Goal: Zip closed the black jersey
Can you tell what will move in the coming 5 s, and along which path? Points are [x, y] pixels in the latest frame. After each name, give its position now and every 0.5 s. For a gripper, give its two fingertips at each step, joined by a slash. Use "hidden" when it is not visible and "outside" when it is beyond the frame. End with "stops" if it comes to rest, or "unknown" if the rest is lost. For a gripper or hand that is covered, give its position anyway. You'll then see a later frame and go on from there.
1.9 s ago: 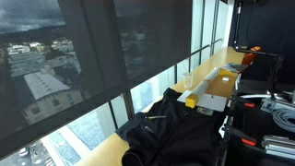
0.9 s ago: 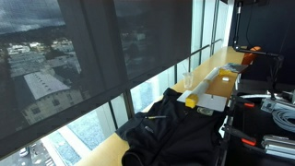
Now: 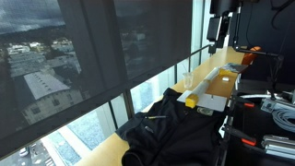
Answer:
gripper: [219, 48]/[212, 53] [205, 79]/[198, 86] [197, 94]/[190, 102] [189, 105]/[183, 114] [183, 110]/[178, 119] [184, 110]/[180, 119] [186, 110]/[182, 119] [187, 113]/[184, 120] [186, 116]/[185, 117] [186, 117]/[186, 117] [185, 112]/[184, 114]

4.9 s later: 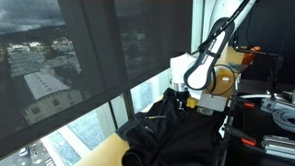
small zipper pull: [185, 114] [185, 114] [185, 114] [185, 114] [184, 115] [183, 115] [180, 118] [174, 124] [165, 133] [154, 146] [144, 160]
gripper: [185, 113]/[184, 114] [185, 109]/[183, 115] [186, 107]/[183, 117] [186, 111]/[184, 118] [184, 115]/[184, 116] [183, 114]/[183, 115] [180, 118]/[179, 118] [173, 124]/[173, 125] [166, 132]/[165, 134] [156, 141]/[156, 143] [148, 155]/[148, 156]

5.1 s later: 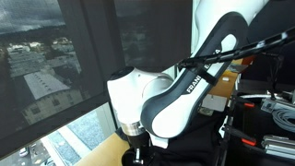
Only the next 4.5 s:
small zipper pull: [142, 164] hidden hidden hidden hidden [153, 156] [153, 160] stops
gripper: [147, 157]/[147, 159] outside outside outside [141, 159]/[141, 160] [157, 151]/[157, 153] [158, 128]/[155, 137] [167, 91]/[161, 102] [191, 71]/[187, 79] [196, 60]/[192, 67]

